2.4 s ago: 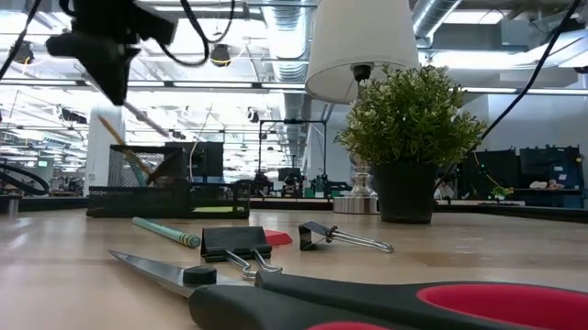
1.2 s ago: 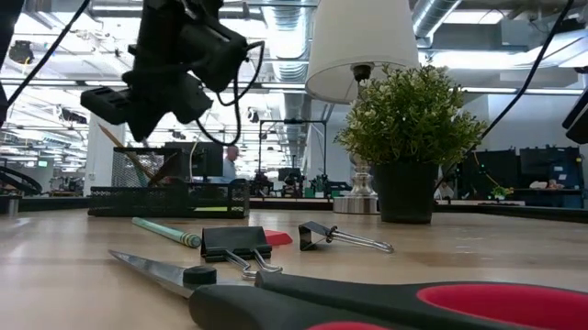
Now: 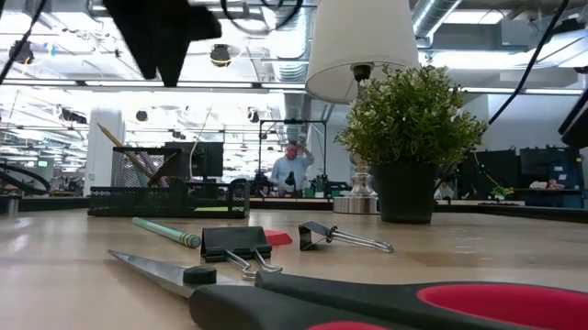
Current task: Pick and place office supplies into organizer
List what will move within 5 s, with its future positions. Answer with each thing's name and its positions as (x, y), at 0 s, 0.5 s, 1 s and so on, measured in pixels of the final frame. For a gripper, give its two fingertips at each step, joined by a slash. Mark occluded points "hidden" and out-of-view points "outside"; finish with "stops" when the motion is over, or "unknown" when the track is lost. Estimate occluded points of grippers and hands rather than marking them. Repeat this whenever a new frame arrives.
mint green pencil: (166, 233) (166, 233) (166, 233) (166, 233) (166, 233) (166, 233) (143, 233) (102, 233) (96, 234) (91, 234) (102, 229)
robot's left gripper: (168, 87)/(150, 81) (227, 83)/(197, 76) (224, 150)/(194, 146) (215, 229)/(180, 234) (217, 230)/(184, 235) (206, 274)/(174, 286) (187, 273)/(180, 275) (205, 251)/(189, 257) (193, 256)/(175, 264) (189, 262)/(187, 262) (214, 239)/(214, 239)
robot's right gripper: (576, 143)/(571, 135) (585, 141)/(578, 133) (568, 142)/(564, 135) (558, 148)/(553, 140) (558, 148)/(553, 140) (559, 148)/(553, 140) (559, 148)/(554, 141) (560, 148)/(554, 141) (561, 149)/(555, 141) (560, 148)/(555, 140) (408, 49)/(418, 54)

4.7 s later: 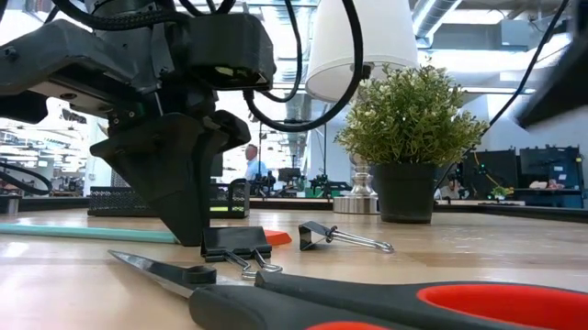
mint green pencil: (89, 235) (111, 226) (132, 220) (153, 215) (154, 215) (157, 215) (159, 215) (157, 217) (151, 220) stops
robot's left gripper: (196, 260)/(196, 261) (216, 205)/(216, 205) (210, 91)/(210, 91) outside (128, 121)/(128, 121) (123, 166)/(123, 162) (110, 207)/(111, 207) (129, 215)/(130, 212) (117, 210)/(116, 204) (146, 231)/(150, 233) (137, 236)/(141, 239)
robot's right gripper: (518, 124)/(515, 118) (383, 62)/(395, 64) (384, 62)/(395, 62) outside (417, 40)/(427, 48) (324, 18)/(335, 33) (309, 31)/(321, 44) (315, 25)/(326, 39) (331, 8)/(340, 24) outside/(348, 15) (348, 2)/(355, 19)

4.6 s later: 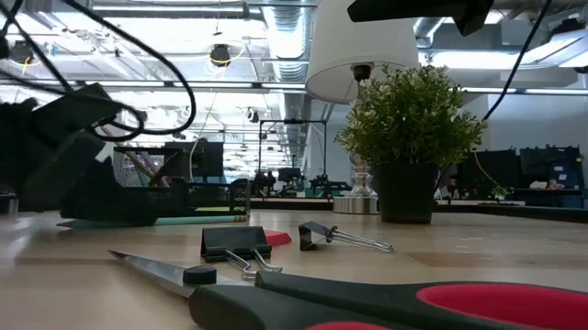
mint green pencil: (153, 221) (153, 221) (153, 221) (165, 223) (173, 224) (173, 224) (173, 224) (173, 224) (92, 103) (124, 94) (147, 90)
robot's left gripper: (144, 233)/(148, 235) (134, 236)/(138, 239) (135, 235)/(140, 236) (148, 238)/(155, 241) (144, 243)/(152, 248) (142, 246)/(146, 249) (145, 245)/(148, 250) (146, 246)/(147, 247) (109, 122)/(109, 122) (122, 50)/(122, 50) (135, 76)/(135, 76)
robot's right gripper: outside/(350, 14) (351, 6)/(357, 23) (337, 38)/(344, 46) (320, 58)/(329, 64) (326, 52)/(334, 58) (340, 39)/(347, 47) (338, 39)/(345, 47) (337, 40)/(343, 49) (344, 36)/(350, 45) (351, 48)/(356, 55) (365, 42)/(368, 50)

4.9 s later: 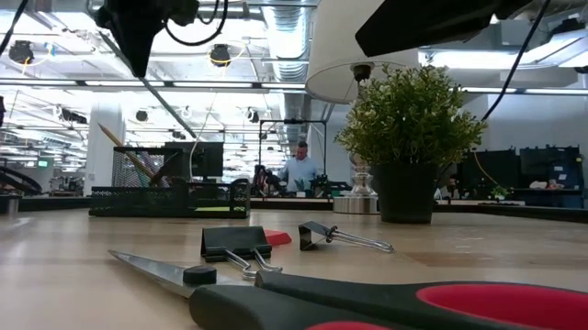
mint green pencil: (150, 87) (138, 102) (127, 117) (130, 159) stops
black binder clip: (338, 237) (338, 237) (338, 237) (338, 237) (338, 237) (338, 237) (338, 237) (342, 238) (351, 240) (359, 241) (363, 242)
robot's left gripper: (135, 75)/(135, 75) (113, 99)/(113, 99) (115, 102)/(115, 102) (136, 117)/(135, 119) (145, 104)/(145, 107) (171, 79)/(170, 78) (205, 99)/(197, 91) (161, 140)/(151, 132) (159, 141)/(149, 134) (172, 118)/(162, 106) (172, 117)/(163, 105)
robot's right gripper: (360, 45)/(364, 52) (378, 40)/(380, 49) (380, 41)/(382, 50) (379, 52)/(381, 58) (353, 55)/(360, 59) (370, 11)/(375, 29) (362, 120)/(367, 126) (333, 184)/(335, 185) (319, 193)/(324, 195) (315, 222)/(323, 219) (317, 218)/(323, 216)

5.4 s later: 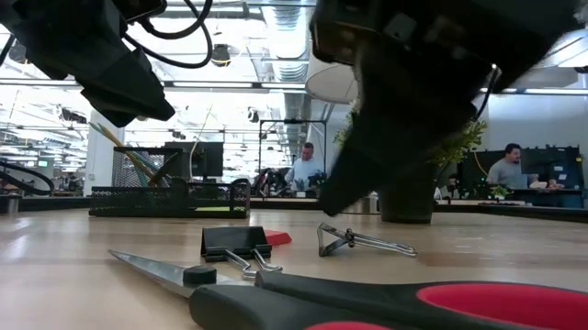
black binder clip: (359, 241) (359, 241) (359, 241) (359, 241) (359, 241) (359, 241) (359, 241) (358, 241) (339, 176) (199, 115) (158, 169)
robot's left gripper: (173, 113)/(164, 100) (177, 106)/(168, 92) (178, 104)/(169, 90) outside outside outside outside outside outside outside outside
robot's right gripper: (326, 212)/(328, 215) (334, 220)/(336, 219) (332, 221)/(335, 219) (333, 237)/(336, 235) (310, 310)/(317, 285) (353, 319)/(352, 292) outside/(378, 304) (367, 321)/(367, 302) (278, 152)/(285, 149) (163, 103)/(176, 109) (127, 155)/(143, 156)

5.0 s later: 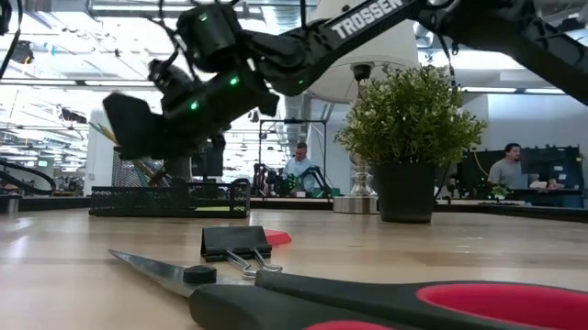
black binder clip: (239, 248) (239, 248) (239, 248) (239, 248) (239, 248) (243, 249) (254, 252) (266, 255) stops
red eraser: (266, 238) (266, 238) (266, 238) (266, 238) (266, 238) (263, 238) (255, 239) (246, 239) (227, 240) (209, 241) (200, 241)
robot's right gripper: (127, 155)/(143, 156) (135, 162)/(160, 161) (154, 115)/(175, 117) (267, 132)/(257, 128) (324, 220)/(290, 212) (261, 211)/(233, 204) (282, 290)/(251, 281) (275, 287)/(255, 285) (273, 309)/(260, 304) (236, 304)/(229, 295) (189, 279)/(191, 265)

